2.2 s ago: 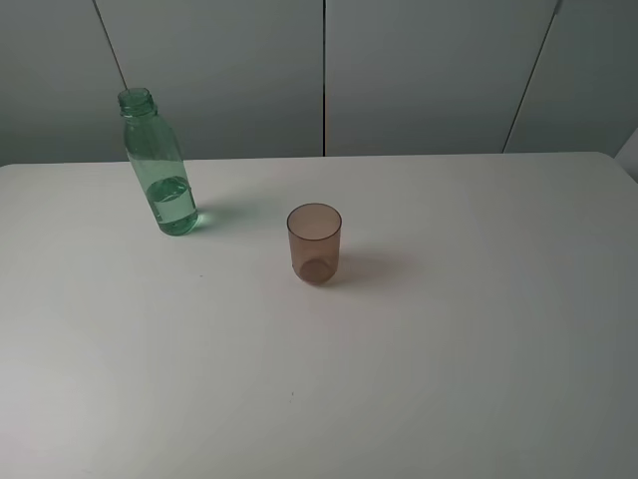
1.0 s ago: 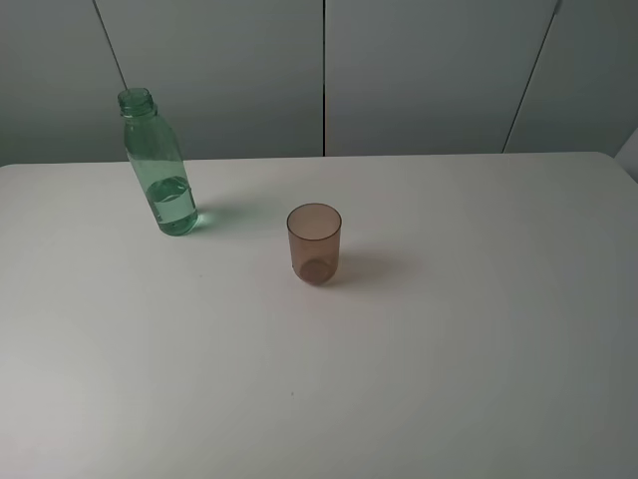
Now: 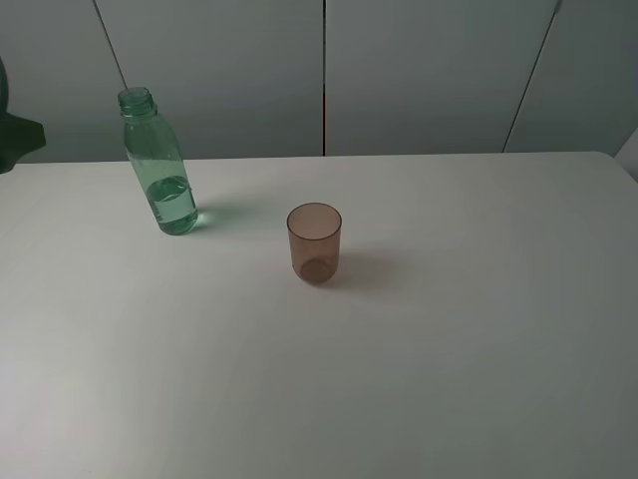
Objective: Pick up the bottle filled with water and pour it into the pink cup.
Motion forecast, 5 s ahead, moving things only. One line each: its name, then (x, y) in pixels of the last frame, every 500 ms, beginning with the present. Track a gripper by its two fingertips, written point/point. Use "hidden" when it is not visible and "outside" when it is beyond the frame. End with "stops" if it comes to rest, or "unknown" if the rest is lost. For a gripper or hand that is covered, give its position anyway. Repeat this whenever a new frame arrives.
black robot gripper: (45, 134)/(2, 124) (86, 164)/(25, 151) (115, 184)/(52, 170) (130, 189)/(71, 174) (139, 190)/(84, 174) (149, 190)/(96, 174) (156, 189)/(108, 172) (165, 192)/(121, 173) (175, 189)/(133, 170) (184, 190)/(144, 170) (192, 187)/(152, 168)

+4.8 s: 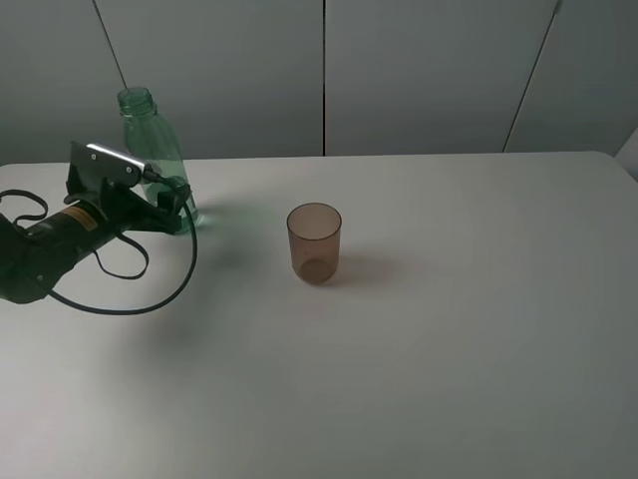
green translucent bottle: (158, 165) (158, 165) (158, 165) (159, 165) (161, 164) (177, 135) (203, 86) (228, 79) (253, 101) (270, 120) (283, 138)
black robot gripper: (189, 191)/(150, 171) (196, 184)/(155, 166) (200, 187)/(161, 169) (202, 186)/(162, 168) (199, 185)/(166, 169) (213, 159)/(179, 140) (236, 114)/(203, 86) (257, 110)/(221, 69) (274, 132)/(240, 83) (283, 147)/(264, 98) (289, 160)/(287, 112)

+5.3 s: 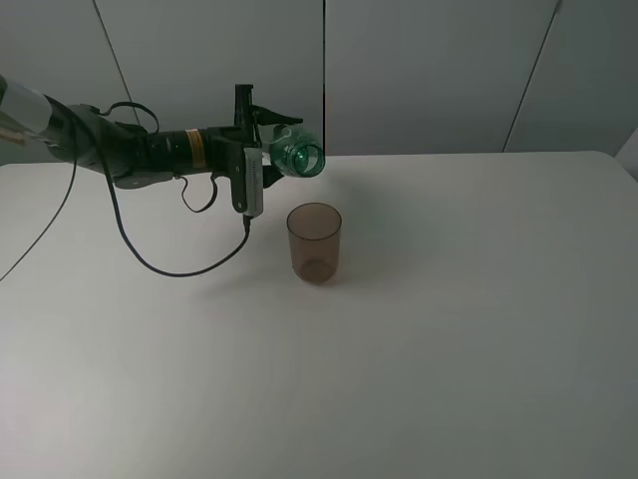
green translucent bottle: (291, 150) (291, 154) (289, 157) (289, 156) (289, 153) (289, 150) (289, 142) (289, 141) (289, 140) (291, 133) (294, 128)
black robot gripper: (292, 168)/(302, 121) (289, 169)/(303, 123) (286, 167)/(305, 126) (286, 163)/(305, 125) (286, 159)/(305, 122) (286, 156)/(306, 119) (287, 148)/(306, 110) (287, 145)/(306, 108) (287, 144)/(306, 107) (291, 136)/(308, 100) (296, 129)/(313, 95)

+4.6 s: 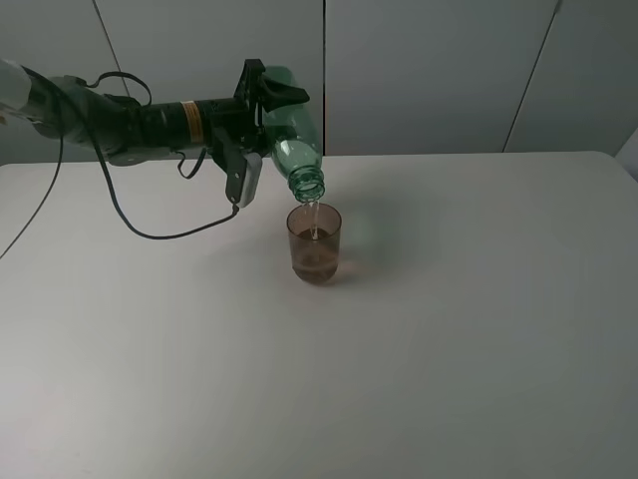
green translucent bottle: (292, 131) (295, 127) (297, 124) (300, 117) (304, 118) (306, 116) (243, 94) (165, 69) (138, 109) (138, 145) (145, 162)
black robot gripper: (293, 133)/(309, 98) (297, 127)/(314, 94) (299, 124)/(318, 93) (302, 115)/(321, 85) (308, 114)/(328, 86) (309, 117)/(326, 81) (263, 107)/(254, 80) (207, 96)/(168, 82) (180, 135)/(141, 124) (176, 169)/(139, 159) (181, 183)/(144, 172)

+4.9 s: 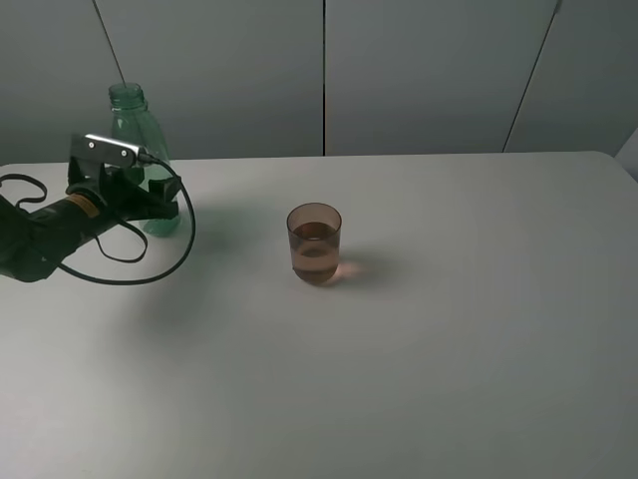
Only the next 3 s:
black robot gripper: (180, 183)/(145, 172) (184, 184)/(142, 171) (185, 187)/(139, 172) (170, 195)/(125, 178) (116, 208)/(90, 182) outside outside

